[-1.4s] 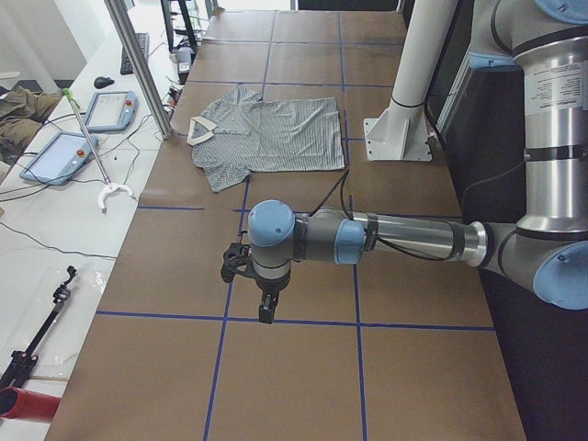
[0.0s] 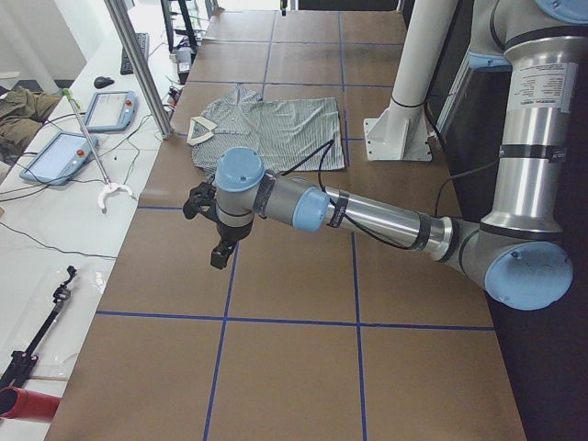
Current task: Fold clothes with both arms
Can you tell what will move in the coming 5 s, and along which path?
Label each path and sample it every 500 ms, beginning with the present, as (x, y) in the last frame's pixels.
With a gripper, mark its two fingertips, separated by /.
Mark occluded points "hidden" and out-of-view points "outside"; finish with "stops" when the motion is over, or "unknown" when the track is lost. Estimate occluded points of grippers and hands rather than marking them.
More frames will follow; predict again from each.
robot's left gripper: (218, 257)/(237, 230) (207, 242)/(226, 217) (201, 230)/(219, 205) (200, 228)/(218, 203) (200, 227)/(219, 202) (200, 226)/(218, 202) (200, 226)/(218, 201) (200, 227)/(218, 202) (198, 225)/(216, 200) (199, 212)/(214, 187) (217, 184)/(222, 163)
robot's right gripper: (274, 27)/(273, 22) (246, 58)/(246, 51) (235, 85)/(235, 76) (238, 90)/(238, 81) (239, 91)/(239, 84) (239, 88)/(239, 88) (237, 88)/(237, 88) (228, 99)/(228, 99) (222, 111)/(222, 108) (222, 109)/(223, 98) (238, 83)/(240, 72)

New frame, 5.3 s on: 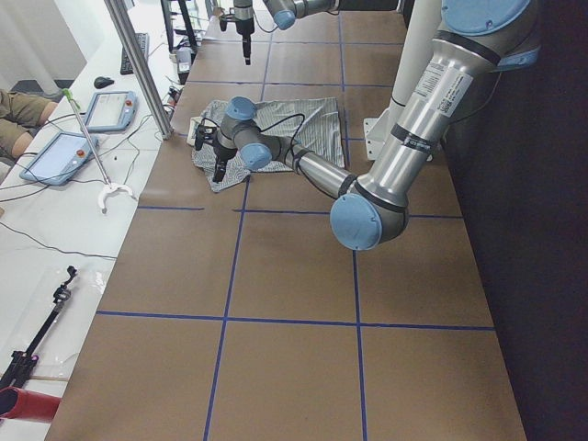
robot's left gripper: (217, 181)/(220, 162) (212, 190)/(216, 172) (212, 193)/(216, 177) (213, 195)/(216, 181) (213, 193)/(215, 184) (213, 193)/(215, 184) (213, 193)/(215, 185) (213, 193)/(215, 185) (213, 191)/(215, 185) (214, 177)/(214, 177) (220, 152)/(220, 152)

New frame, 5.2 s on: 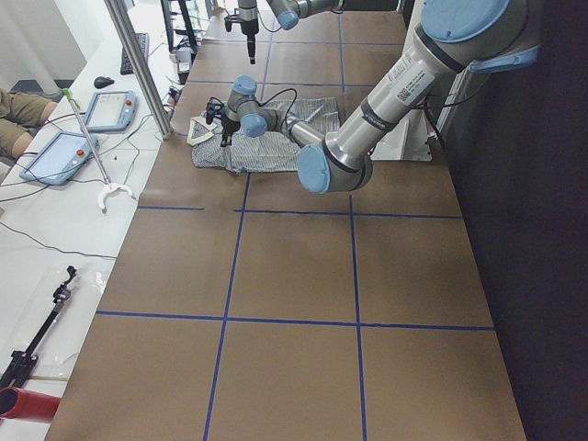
robot's left gripper: (225, 146)/(225, 146) (232, 138)/(232, 137) (232, 137)/(232, 135) (237, 136)/(236, 121) (257, 142)/(258, 125) (276, 142)/(279, 123) (280, 140)/(283, 121) stops
robot's right gripper: (254, 66)/(254, 56) (254, 65)/(254, 55) (254, 65)/(254, 55) (254, 65)/(255, 55) (270, 74)/(272, 65) (306, 92)/(309, 83) (328, 103)/(330, 93) (332, 106)/(334, 95) (333, 108)/(335, 98) (333, 105)/(334, 103) (333, 103)/(333, 102)

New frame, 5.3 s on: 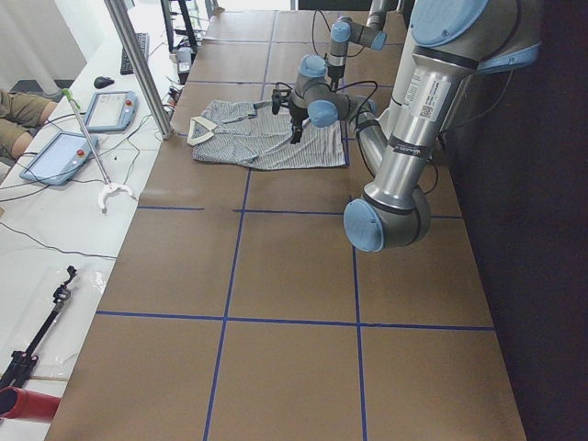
striped polo shirt: (270, 134) (270, 134) (270, 133) (270, 133) (270, 133) (271, 133) (274, 131) (277, 129) (279, 131) (281, 134) (283, 137)
robot's left gripper: (291, 143)/(292, 124) (333, 154)/(327, 139) (344, 167)/(337, 154) (345, 169)/(338, 157) (347, 171)/(340, 160) (345, 167)/(343, 163) (344, 161)/(344, 161) (350, 152)/(350, 151) (374, 140)/(374, 140) (374, 136)/(374, 135) (334, 140)/(334, 140)
robot's right gripper: (333, 102)/(333, 102) (329, 100)/(329, 100) (328, 98)/(328, 98) (327, 97)/(327, 97) (327, 97)/(327, 97) (327, 97)/(327, 97) (327, 96)/(327, 96) (336, 90)/(336, 89) (357, 87)/(357, 87) (350, 88)/(350, 88) (312, 89)/(312, 88)

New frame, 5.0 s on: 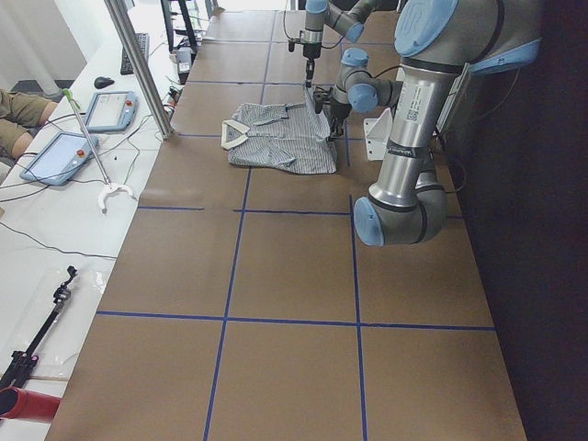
striped polo shirt: (283, 137) (277, 137) (271, 137) (268, 137) stops
robot's left gripper: (333, 141)/(333, 140) (303, 144)/(303, 143) (272, 145)/(272, 145) (251, 159)/(251, 159) (244, 160)/(244, 160) (242, 156)/(242, 156) (242, 160)/(241, 151) (242, 157)/(240, 140) (243, 148)/(242, 130) (245, 145)/(243, 127) (246, 143)/(244, 125)
robot's right gripper: (311, 89)/(311, 88) (283, 86)/(283, 86) (263, 85)/(263, 85) (248, 93)/(248, 92) (242, 98)/(242, 98) (241, 99)/(241, 98) (241, 101)/(243, 96) (252, 98)/(255, 90) (283, 100)/(286, 91) (294, 107)/(296, 98) (297, 110)/(299, 100)

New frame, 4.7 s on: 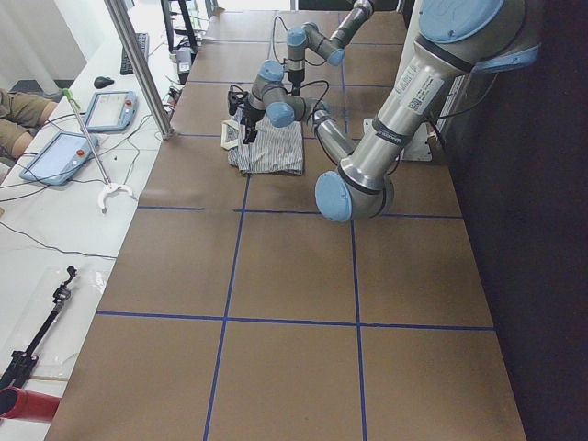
striped polo shirt: (266, 140) (266, 140) (266, 140) (267, 139) (292, 127) (309, 118) stops
robot's left gripper: (245, 144)/(243, 126) (246, 143)/(244, 125) (246, 144)/(244, 126) (246, 144)/(244, 125) (250, 141)/(247, 123) (258, 140)/(255, 122) (286, 145)/(281, 127) (324, 153)/(314, 139) (332, 156)/(323, 143) (329, 158)/(320, 146) (325, 156)/(322, 152)
robot's right gripper: (296, 109)/(298, 99) (297, 110)/(299, 100) (298, 108)/(298, 105) (304, 103)/(304, 103) (336, 97)/(336, 97) (364, 95)/(363, 92) (350, 86)/(351, 79) (322, 73)/(322, 67) (314, 72)/(314, 66) stops

